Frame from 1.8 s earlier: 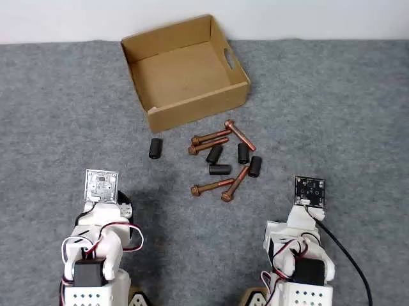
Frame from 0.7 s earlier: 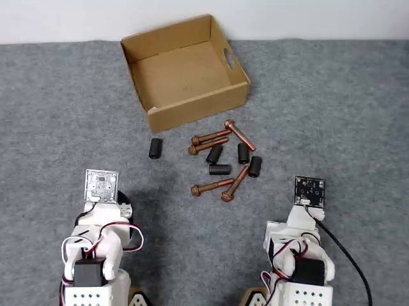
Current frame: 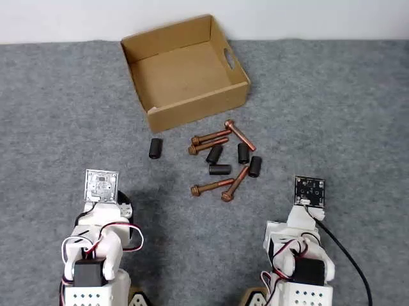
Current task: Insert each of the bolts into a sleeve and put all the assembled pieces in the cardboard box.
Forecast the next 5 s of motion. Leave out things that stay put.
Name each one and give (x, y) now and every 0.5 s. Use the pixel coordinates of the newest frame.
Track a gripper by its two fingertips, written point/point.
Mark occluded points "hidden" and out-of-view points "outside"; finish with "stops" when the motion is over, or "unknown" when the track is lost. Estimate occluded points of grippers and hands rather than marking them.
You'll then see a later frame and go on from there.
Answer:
black sleeve: (255, 166) (255, 166) (255, 166) (255, 166) (255, 166) (255, 166) (258, 167) (261, 167) (268, 177) (283, 168) hidden
right gripper: (281, 223)/(288, 224) (278, 212)/(286, 213) (270, 194)/(280, 195) (256, 177)/(273, 179) (248, 170)/(269, 172) (244, 167)/(266, 168) (249, 166)/(267, 168) (254, 164)/(268, 168) (262, 172)/(275, 176) (276, 163)/(291, 167) (282, 186)/(297, 190)

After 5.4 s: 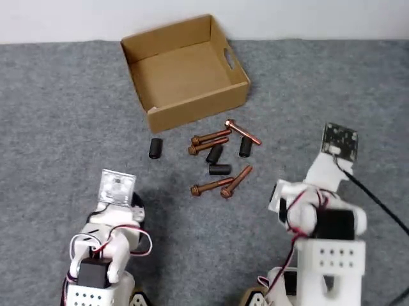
copper bolt: (212, 186) (212, 186) (212, 186) (212, 186) (212, 186) (212, 186) (212, 186) (211, 186) (198, 170) (151, 162) (116, 170)
left gripper: (125, 193)/(132, 193) (134, 197)/(142, 199) (144, 199)/(152, 202) (160, 189)/(168, 195) (174, 181)/(182, 189) (185, 178)/(191, 190) (196, 175)/(201, 191) (202, 178)/(206, 192) (190, 173)/(199, 179) (150, 171)/(158, 168) (118, 175)/(126, 163)
right gripper: (288, 204)/(302, 208) (285, 214)/(299, 218) (282, 222)/(297, 226) stops

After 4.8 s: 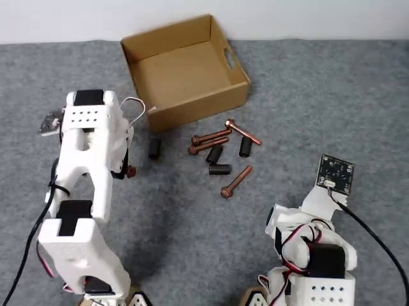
copper bolt: (112, 164) (121, 180) (121, 180) (121, 180) (122, 180) (122, 179) (122, 175) (119, 177) (125, 156) (161, 146) (181, 165)
black sleeve: hidden hidden hidden hidden hidden hidden hidden (282, 209) (251, 204) (214, 196) (199, 199)
left gripper: (117, 175)/(123, 167) (120, 176)/(129, 157) (115, 175)/(136, 162) (103, 161)/(123, 179) (121, 168)/(127, 188) (125, 174)/(130, 184) (122, 168)/(131, 174) (121, 162)/(134, 165) (119, 145)/(134, 147) (148, 136)/(165, 137) (170, 159)/(188, 159)
right gripper: (282, 222)/(297, 226) (282, 222)/(297, 226) (282, 222)/(297, 226) (282, 222)/(297, 226) (282, 222)/(297, 226) (282, 220)/(297, 224) (279, 210)/(295, 213) (275, 203)/(290, 205) (242, 200)/(258, 198) (204, 195)/(220, 187) (188, 198)/(202, 187)

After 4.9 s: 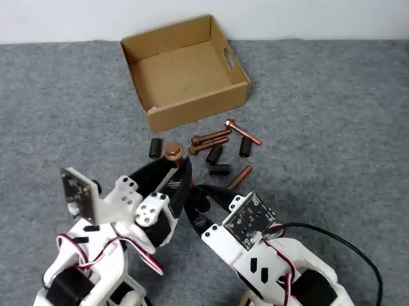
copper bolt: (181, 164) (180, 165) (179, 166) (189, 179) (197, 191) (224, 180) (237, 149) (226, 110) (205, 69) (202, 64) (215, 75)
black sleeve: (199, 200) (199, 199) (199, 198) (200, 195) (200, 196) (224, 181) (237, 150) (225, 111) (205, 69) (201, 64) (215, 74)
left gripper: (171, 159)/(188, 159) (169, 160)/(187, 159) (167, 161)/(185, 160) (178, 174)/(195, 174) (179, 182)/(204, 190) (143, 174)/(159, 179) (118, 177)/(125, 178) (116, 189)/(123, 189) stops
right gripper: (188, 198)/(202, 187) (188, 197)/(201, 186) (187, 196)/(200, 185) (188, 194)/(202, 183) (189, 194)/(203, 182) (212, 177)/(229, 170) (225, 145)/(243, 142) (213, 105)/(233, 102) (194, 63)/(212, 61) (191, 58)/(208, 55) (206, 71)/(221, 68)

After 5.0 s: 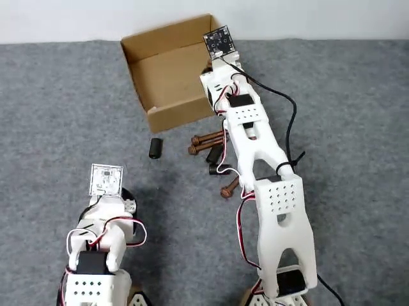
cardboard box: (185, 74) (186, 75) (190, 78) stops
copper bolt: (215, 75) (219, 87) (226, 95) (227, 96) (227, 96) hidden hidden hidden hidden (227, 96) (227, 96)
black sleeve: (215, 74) (219, 86) hidden hidden hidden hidden hidden hidden hidden (227, 96) (227, 96)
black sleeve: (215, 154) (215, 154) (215, 154) (215, 154) (215, 154) (215, 154) (215, 154) (221, 157) (231, 163) (241, 169) (256, 179)
black sleeve: (220, 170) (220, 170) (220, 170) (220, 170) (220, 170) (220, 170) (220, 170) (220, 172) (219, 176) (219, 181) (219, 182)
left gripper: (116, 189)/(123, 189) (114, 189)/(121, 189) (112, 189)/(120, 189) (112, 189)/(120, 189) (112, 189)/(120, 189) (112, 189)/(120, 189) (112, 189)/(120, 189) (112, 189)/(120, 189) (112, 189)/(120, 189) (112, 189)/(120, 189) (124, 186)/(132, 187)
right gripper: (206, 71)/(221, 68) (215, 82)/(233, 77) (220, 85)/(241, 81) (215, 82)/(235, 79) (206, 111)/(227, 110) (204, 137)/(224, 137) (205, 151)/(224, 152) (211, 157)/(230, 159) (222, 161)/(239, 164) (233, 166)/(249, 169) (248, 175)/(263, 179)

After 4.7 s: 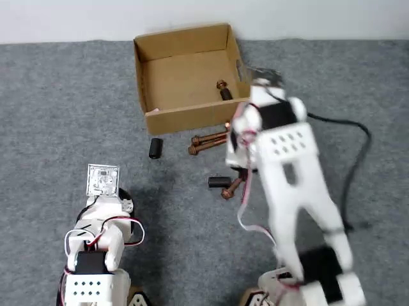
copper bolt: (236, 182) (236, 182) (236, 182) (236, 182) (236, 182) (236, 182) (237, 183) (239, 182) (229, 152) (168, 149) (146, 164)
black sleeve: (245, 171) (263, 184) (280, 196) (294, 206) stops
left gripper: (112, 189)/(120, 189) (131, 184)/(140, 186) (150, 179)/(161, 183) (171, 175)/(183, 182) (201, 178)/(215, 189) (226, 180)/(240, 194) (229, 181)/(242, 193) (231, 183)/(242, 191) (221, 154)/(232, 159) (166, 156)/(177, 150) (141, 170)/(153, 157)
right gripper: (238, 168)/(253, 171) (255, 180)/(270, 184) (272, 192)/(287, 196) (285, 201)/(301, 206) stops

